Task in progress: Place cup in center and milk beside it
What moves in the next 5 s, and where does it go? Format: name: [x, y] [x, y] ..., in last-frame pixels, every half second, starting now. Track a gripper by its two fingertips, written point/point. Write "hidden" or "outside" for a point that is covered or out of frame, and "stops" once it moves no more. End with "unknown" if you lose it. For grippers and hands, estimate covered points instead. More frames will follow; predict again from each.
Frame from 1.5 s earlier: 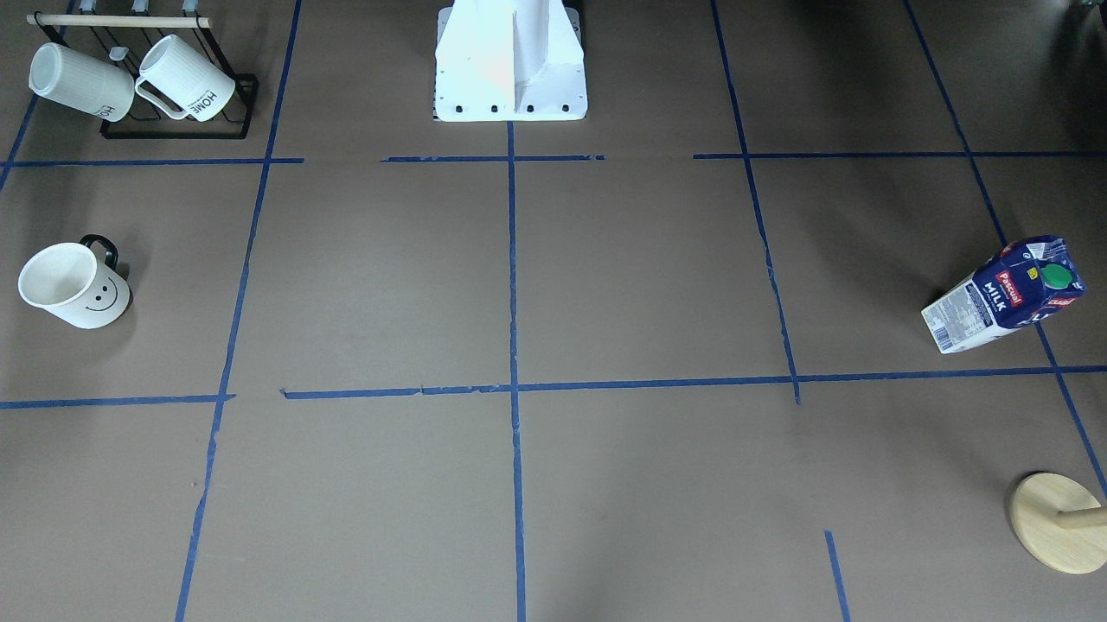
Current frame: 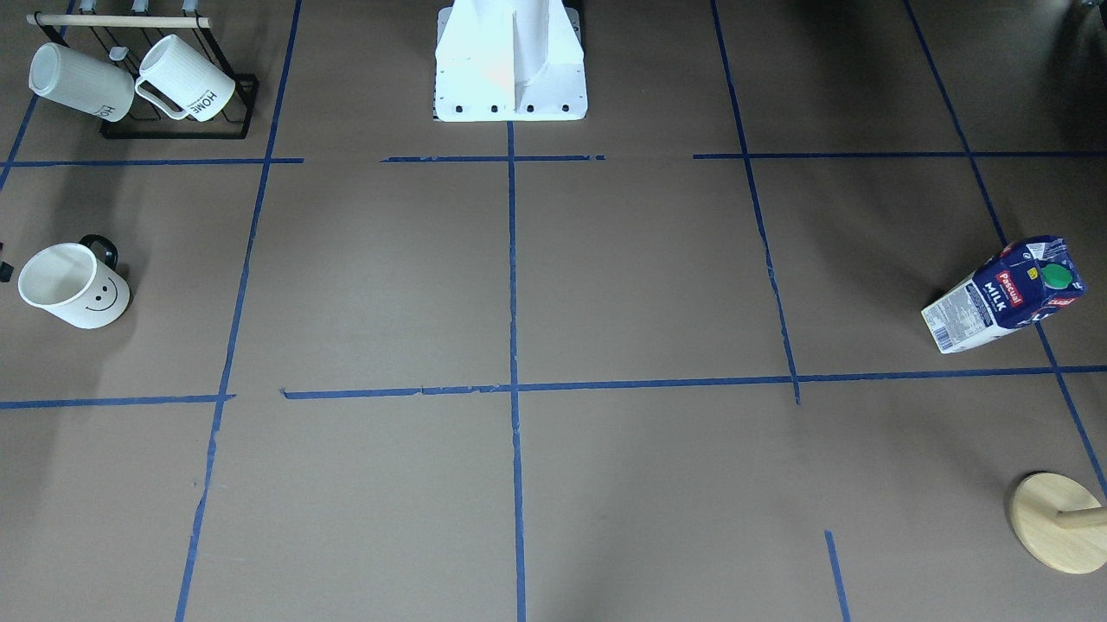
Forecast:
white smiley mug with black handle: [74, 283] [83, 283] [92, 282] [203, 288] [423, 302] [489, 315] [515, 327] stops
blue and white milk carton: [1003, 295] [1003, 295] [1003, 295] [1003, 295] [1003, 295] [1003, 295] [1003, 295] [1003, 295] [985, 301] [960, 309] [936, 317]
robot's left gripper: outside outside outside outside outside outside outside outside/[1054, 269] [1084, 274]/[1023, 279] [1066, 285]/[1014, 289] [1024, 301]/[996, 303]
robot's right gripper: [12, 276]/outside [57, 280]/outside [60, 287]/[33, 289] [142, 289]/[138, 289] [406, 298]/[402, 298] [484, 325]/[480, 325] [501, 322]/[471, 318] [393, 313]/[331, 310] [373, 314]/[311, 312] stops

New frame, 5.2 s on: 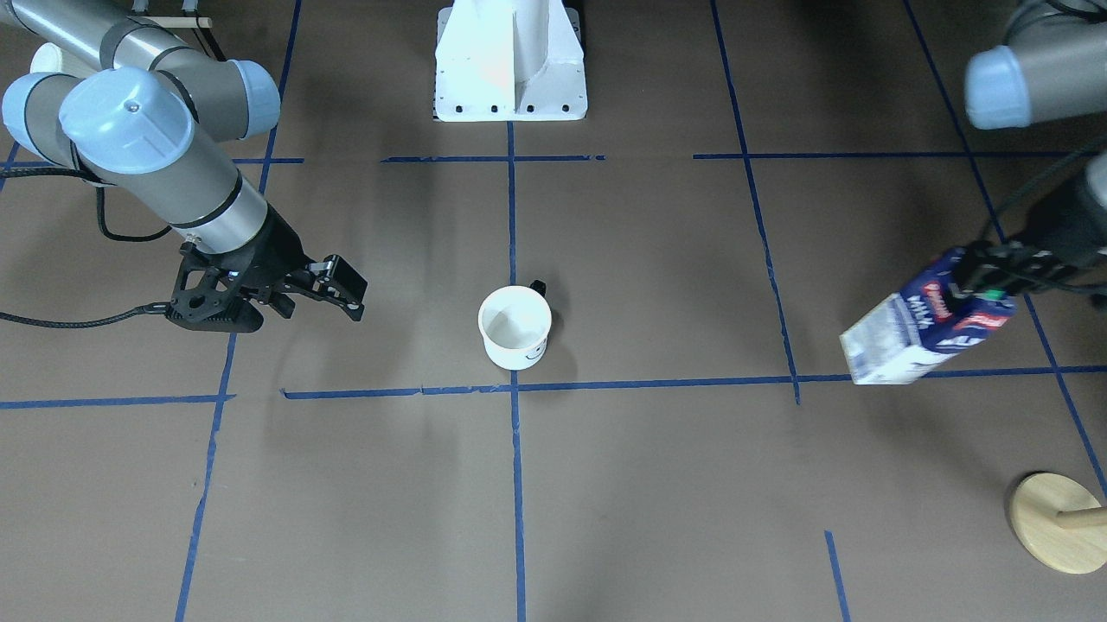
blue and white milk carton: [927, 320] [765, 315] [602, 310] [560, 312] stops
robot's left gripper: [979, 306]/[950, 307] [688, 294]/[657, 290] [586, 288]/[555, 285] [585, 290]/[552, 288] [603, 285]/[532, 280] [677, 280]/[600, 272] [925, 289]/[846, 273] outside outside outside outside
robot's right gripper: [360, 316]/[297, 314] [336, 320]/[272, 316] [327, 323]/[264, 318] [326, 323]/[263, 317] [325, 323]/[262, 317] [251, 332]/[185, 328] [45, 326]/outside outside outside outside outside

